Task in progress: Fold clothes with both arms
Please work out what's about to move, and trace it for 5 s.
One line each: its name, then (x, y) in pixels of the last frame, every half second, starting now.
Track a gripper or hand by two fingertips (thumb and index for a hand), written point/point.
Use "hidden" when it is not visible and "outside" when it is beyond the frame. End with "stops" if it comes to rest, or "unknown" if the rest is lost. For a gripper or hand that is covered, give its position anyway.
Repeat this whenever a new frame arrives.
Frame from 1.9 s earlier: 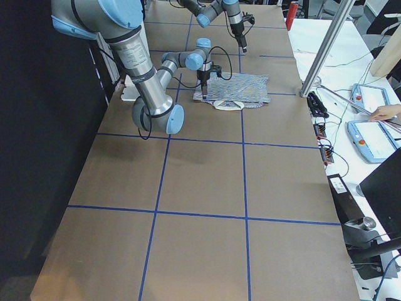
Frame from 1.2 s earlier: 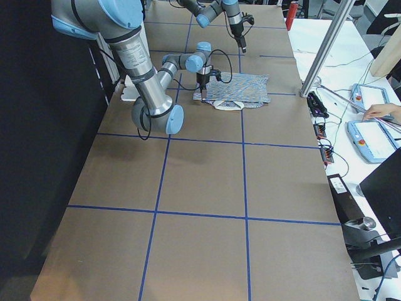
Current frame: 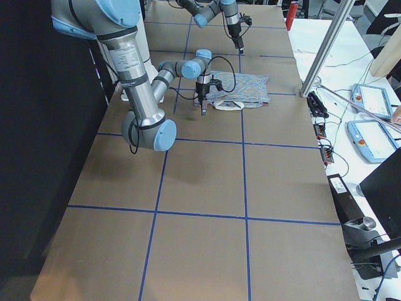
human hand: (395, 122)/(391, 122) (385, 120)/(379, 121) (375, 117)/(368, 120) (368, 115)/(360, 120) (368, 115)/(360, 120) (385, 118)/(380, 117) outside outside outside outside outside
robot's left gripper: (237, 49)/(242, 54) (237, 49)/(241, 54) (237, 49)/(241, 54) (237, 49)/(241, 54) (237, 48)/(241, 54) (237, 48)/(241, 53) (237, 48)/(240, 53) (232, 45)/(235, 51) (213, 59)/(218, 64) (202, 67)/(208, 73) (201, 68)/(208, 75)
robot's right gripper: (201, 107)/(203, 115) (215, 95)/(218, 102) (225, 94)/(229, 101) (228, 96)/(233, 103) (229, 100)/(234, 106) (231, 109)/(237, 116) (236, 105)/(242, 112) (238, 93)/(243, 100) (228, 86)/(231, 97) (224, 82)/(226, 93) (224, 81)/(225, 92)

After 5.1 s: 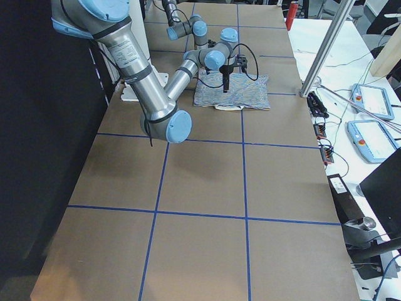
robot's left gripper: (201, 68)/(208, 75) (200, 69)/(206, 76) (200, 71)/(205, 76) (202, 73)/(202, 73) (201, 70)/(201, 70) (201, 69)/(201, 69) stops
robot's right gripper: (224, 81)/(225, 92) (224, 82)/(225, 93) (224, 82)/(225, 93) (224, 82)/(225, 94) (221, 82)/(221, 93) (213, 80)/(206, 90) (209, 90)/(198, 97) (208, 94)/(197, 101) (206, 93)/(195, 99) (205, 96)/(194, 102) (204, 97)/(194, 102)

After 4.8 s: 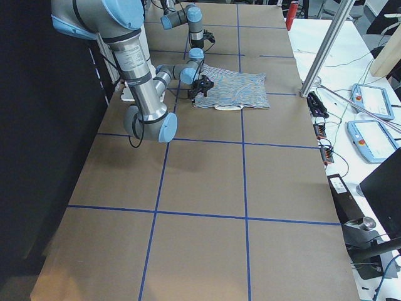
blue and white striped shirt: (231, 89) (231, 89) (231, 89) (229, 88) (223, 88) (216, 88) (219, 89) (223, 89) (225, 89) stops
robot's left gripper: (200, 66)/(200, 66) (200, 66)/(200, 67) (200, 67)/(200, 67) (200, 66)/(200, 66) (194, 66)/(195, 66) (182, 64)/(182, 64) (193, 62)/(193, 62) (207, 64)/(207, 64) (215, 65)/(216, 65) (245, 62)/(250, 62) (247, 56)/(256, 57)
robot's right gripper: (205, 96)/(194, 103) (204, 96)/(194, 101) (200, 95)/(199, 96) (200, 94)/(200, 95) (194, 91)/(193, 92) (184, 88)/(184, 88) (196, 85)/(195, 85) (208, 85)/(207, 86) (221, 85)/(220, 86) (250, 89)/(245, 94) (257, 86)/(249, 95)

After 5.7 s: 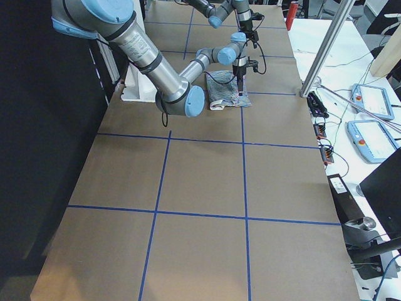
robot's left gripper: (246, 48)/(255, 49) (246, 47)/(255, 48) (246, 46)/(254, 48) (246, 46)/(254, 47) (246, 46)/(254, 47) (246, 46)/(254, 47) (245, 44)/(254, 45) (246, 40)/(254, 41) (250, 23)/(253, 27) outside/(250, 5) outside
robot's right gripper: (240, 88)/(241, 96) (237, 95)/(241, 101) (239, 98)/(244, 103) (236, 92)/(241, 98) (233, 93)/(238, 99) (234, 96)/(240, 102) (247, 105)/(253, 110) (260, 107)/(267, 114) (270, 114)/(277, 126) (263, 151)/(272, 168) (237, 187)/(245, 209)

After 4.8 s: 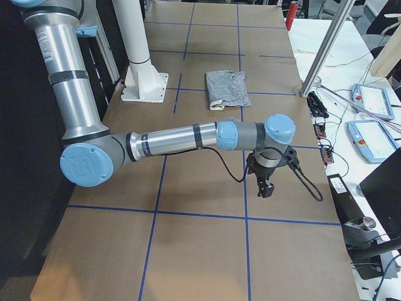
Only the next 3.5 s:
robot's right gripper: (249, 175)/(259, 195) (226, 192)/(233, 215) (215, 196)/(219, 219) (213, 195)/(214, 219) (212, 194)/(213, 218) (217, 193)/(217, 217) (218, 190)/(217, 213) (219, 188)/(217, 211)

